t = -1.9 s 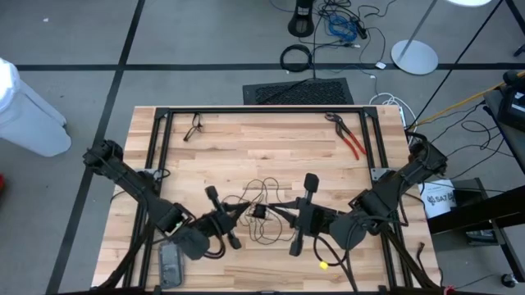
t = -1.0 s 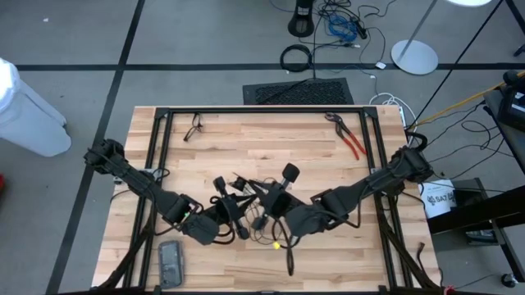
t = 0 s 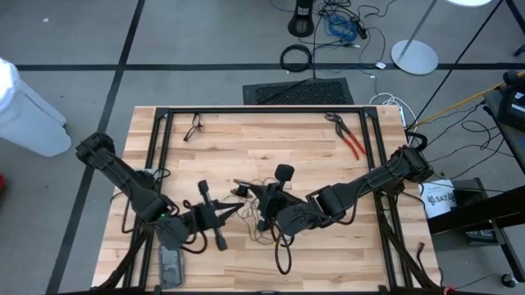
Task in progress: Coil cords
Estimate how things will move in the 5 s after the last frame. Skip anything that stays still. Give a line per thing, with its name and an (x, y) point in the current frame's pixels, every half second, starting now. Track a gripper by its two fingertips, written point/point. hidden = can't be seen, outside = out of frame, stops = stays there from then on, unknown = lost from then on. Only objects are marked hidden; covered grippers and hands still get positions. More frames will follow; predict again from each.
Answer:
black spool: (243, 190) (244, 208) (247, 228) (251, 232) (257, 232) (263, 232) (267, 232) (267, 232) (267, 232) (267, 232) (266, 226)
robot's left gripper: (244, 203)/(244, 203) (236, 222)/(236, 222) (233, 235)/(233, 236) (232, 238)/(231, 242) (233, 235)/(231, 243) (238, 231)/(237, 240) (245, 230)/(246, 238) (246, 226)/(247, 234) (248, 223)/(249, 231) (248, 227)/(248, 227) (247, 222)/(247, 223)
robot's right gripper: (250, 185)/(250, 185) (249, 201)/(249, 201) (253, 222)/(253, 222) (255, 227)/(255, 227) (258, 220)/(258, 220) (272, 223)/(272, 223) (275, 224)/(275, 224) (275, 224)/(275, 224) (275, 224)/(275, 224) (275, 224)/(275, 224) (275, 216)/(275, 216)

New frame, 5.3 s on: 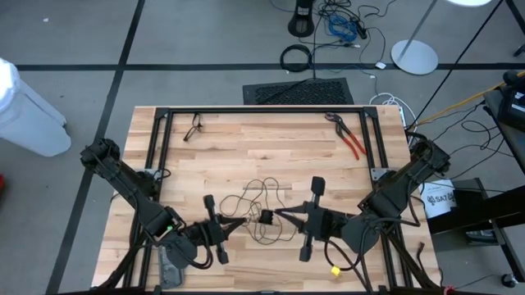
black spool: (266, 217) (258, 202) (245, 189) (242, 193) (247, 196) (250, 198) (251, 199) (251, 200) (250, 205) (249, 209) (248, 212)
robot's left gripper: (246, 218)/(246, 218) (247, 199)/(248, 200) (248, 196)/(249, 196) (250, 189)/(250, 190) (251, 204)/(251, 205) (240, 219)/(241, 228) (228, 227)/(226, 239) (218, 227)/(216, 239) (217, 215)/(217, 228) (230, 212)/(231, 225) (235, 213)/(237, 226)
robot's right gripper: (275, 210)/(275, 210) (265, 197)/(265, 197) (252, 184)/(252, 184) (248, 190)/(248, 190) (253, 189)/(253, 189) (257, 193)/(257, 193) (257, 193)/(257, 193) (257, 193)/(257, 193) (257, 195)/(257, 195) (255, 200)/(255, 200) (252, 207)/(252, 207)

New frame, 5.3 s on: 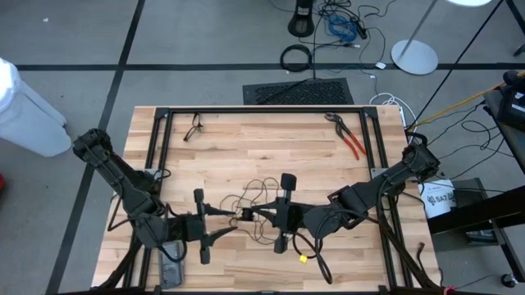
black spool: (247, 215) (247, 216) (246, 217) (246, 218) (240, 220) (233, 221) (235, 219) (235, 216) (235, 216) (235, 216) (244, 218)
robot's left gripper: (236, 213)/(237, 227) (244, 212)/(246, 223) (245, 217)/(245, 218) (243, 221)/(243, 221) (237, 222)/(238, 222) (228, 228)/(228, 228) (230, 226)/(230, 226) (231, 222)/(231, 222) (231, 222)/(231, 222) (231, 221)/(231, 222) (230, 222)/(229, 231)
robot's right gripper: (252, 207)/(252, 207) (252, 207)/(252, 207) (252, 207)/(252, 207) (252, 209)/(253, 208) (268, 216)/(268, 214) (262, 226)/(262, 223) (249, 218)/(250, 206) (245, 217)/(246, 205) (243, 217)/(243, 209) (242, 212)/(242, 211) (249, 214)/(249, 214)

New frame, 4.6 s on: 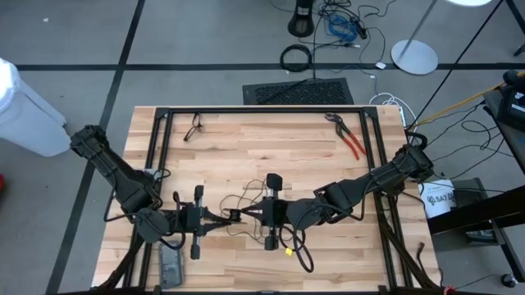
black spool: (235, 216) (246, 219) (272, 227) stops
robot's left gripper: (231, 221)/(231, 222) (229, 223)/(228, 235) (235, 232)/(234, 247) (248, 218)/(253, 230) (244, 215)/(250, 226) (241, 216)/(247, 228) (247, 227)/(249, 232) (248, 226)/(249, 230) (250, 225)/(252, 229) (251, 222)/(254, 231) (248, 216)/(254, 230)
robot's right gripper: (242, 212)/(242, 212) (254, 213)/(254, 213) (280, 219)/(280, 219) stops

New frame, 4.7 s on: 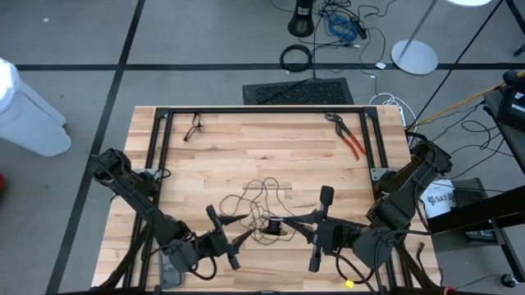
black spool: (274, 227) (274, 227) (273, 223) (263, 200) (270, 165) (264, 152) (254, 145) (251, 135) stops
robot's left gripper: (248, 216)/(254, 230) (249, 218)/(254, 229) (250, 221)/(252, 224) (254, 202)/(254, 203) (251, 171)/(252, 171) (251, 161)/(251, 161) (249, 152)/(249, 152) (251, 152)/(252, 152) (258, 158)/(258, 159) (262, 162)/(262, 163) (264, 175)/(264, 176)
robot's right gripper: (284, 219)/(284, 219) (284, 219)/(284, 219) (283, 217)/(283, 217) (272, 196)/(272, 196) (277, 161)/(277, 161) (268, 152)/(268, 152) (263, 141)/(263, 141) (261, 132)/(261, 132) (261, 129)/(261, 129) (260, 129)/(260, 129) (257, 132)/(257, 132)

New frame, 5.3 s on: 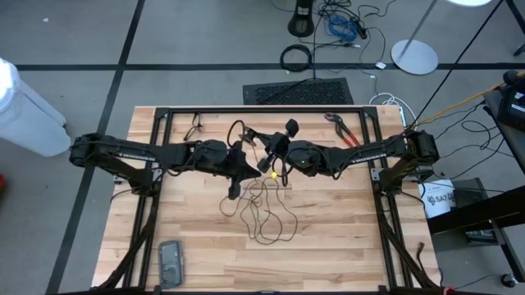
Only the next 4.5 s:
black spool: (249, 136) (248, 144) (247, 149) (247, 154) (246, 157) (247, 160) (248, 169) (247, 175) (249, 171) (253, 170)
robot's left gripper: (260, 175)/(260, 176) (252, 168)/(252, 168) (249, 165)/(249, 166) (255, 165)/(255, 166) (259, 171)/(259, 172) (258, 166)/(258, 167) (242, 161)/(242, 162) (235, 169)/(235, 170) (234, 179)/(234, 180) (233, 182)/(233, 183)
robot's right gripper: (258, 134)/(258, 134) (255, 141)/(255, 141) (253, 146)/(253, 146) (252, 152)/(252, 152) (251, 154)/(251, 154) (251, 158)/(251, 158) (253, 163)/(253, 163) (251, 169)/(251, 169) (254, 164)/(254, 164) (256, 161)/(256, 161)

